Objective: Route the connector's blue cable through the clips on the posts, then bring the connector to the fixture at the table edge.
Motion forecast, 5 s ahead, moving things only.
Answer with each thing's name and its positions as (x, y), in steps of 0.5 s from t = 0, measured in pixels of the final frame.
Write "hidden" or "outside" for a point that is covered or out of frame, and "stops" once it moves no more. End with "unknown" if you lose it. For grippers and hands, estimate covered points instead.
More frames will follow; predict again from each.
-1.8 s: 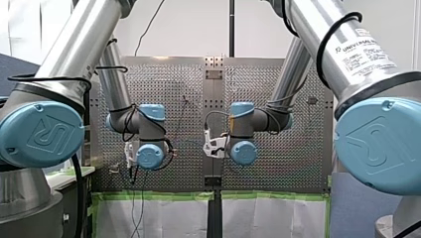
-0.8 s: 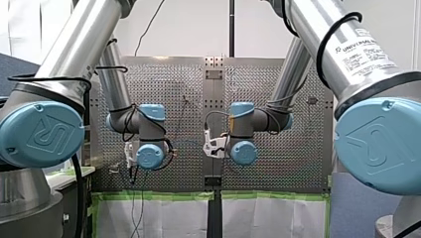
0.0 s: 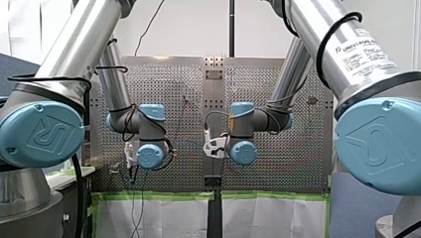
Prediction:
blue cable with connector: (151, 164) (151, 164) (151, 164) (151, 164) (151, 164) (151, 164) (151, 164) (151, 166) (151, 163) (151, 161) (152, 156)
robot's left gripper: (165, 145) (165, 145) (165, 145) (165, 145) (165, 145) (165, 145) (166, 145) (165, 147) (165, 147) (167, 135) (166, 121)
robot's right gripper: (226, 140) (226, 140) (226, 140) (226, 140) (226, 140) (226, 140) (225, 140) (231, 158) (233, 171) (231, 159) (229, 141)

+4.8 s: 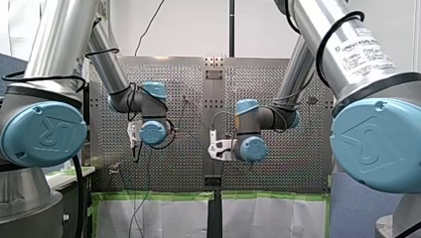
blue cable with connector: (151, 159) (151, 151) (151, 147) (152, 144) (153, 143) stops
robot's left gripper: (167, 127) (164, 112) (166, 113) (169, 109) (166, 106) stops
robot's right gripper: (229, 150) (229, 123) (230, 94) (238, 75) (239, 91) (239, 91) (238, 100) (237, 97) (239, 96) (241, 97) (243, 97)

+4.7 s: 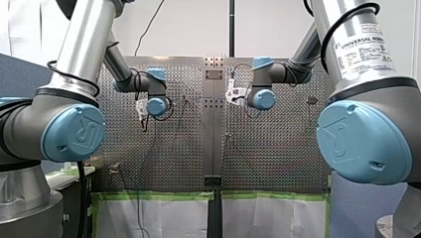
blue cable with connector: (156, 144) (155, 144) (157, 145) (157, 145) (157, 144) (157, 144) (158, 144) (158, 145) (160, 145) (163, 146) (168, 146)
robot's left gripper: (167, 103) (167, 102) (169, 108) (169, 104) (168, 105) (168, 105) (168, 105) (168, 106) (166, 107) (172, 111) (174, 108)
robot's right gripper: (241, 97) (245, 98) (249, 99) (246, 104) (243, 100) (244, 102) stops

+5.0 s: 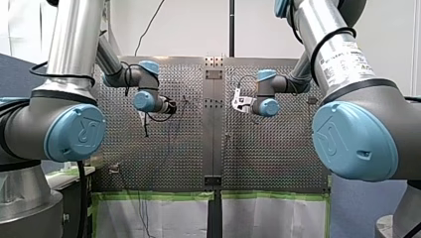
robot's left gripper: (174, 108) (171, 98) (168, 85) (170, 98) (173, 102) (177, 98) (177, 98) (182, 94) (194, 87) (205, 90) (208, 89)

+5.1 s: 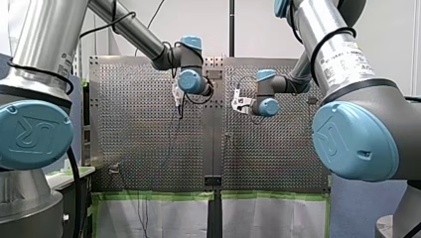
robot's left gripper: (208, 89) (204, 95) (201, 105) (200, 104) (199, 103) (198, 101) (199, 101) (198, 103) (200, 110) (206, 121) (209, 128)
robot's right gripper: (242, 107) (242, 107) (242, 107) (242, 107) (242, 107) (242, 107) (242, 107) (243, 109) (252, 113) (254, 114) (255, 124)

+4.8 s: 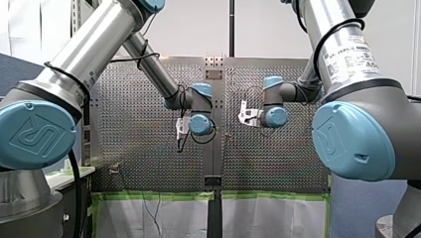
blue cable with connector: (165, 151) (166, 153) (166, 155) (167, 156) (168, 157) (169, 158) (171, 157) (172, 156) stops
robot's left gripper: (208, 127) (209, 133) (210, 138) (209, 137) (209, 135) (214, 137) (213, 138) (212, 138) (210, 134) stops
robot's right gripper: (254, 120) (258, 131) (261, 146) (264, 141) (265, 142) (267, 140) (269, 138) (271, 137) (273, 136) stops

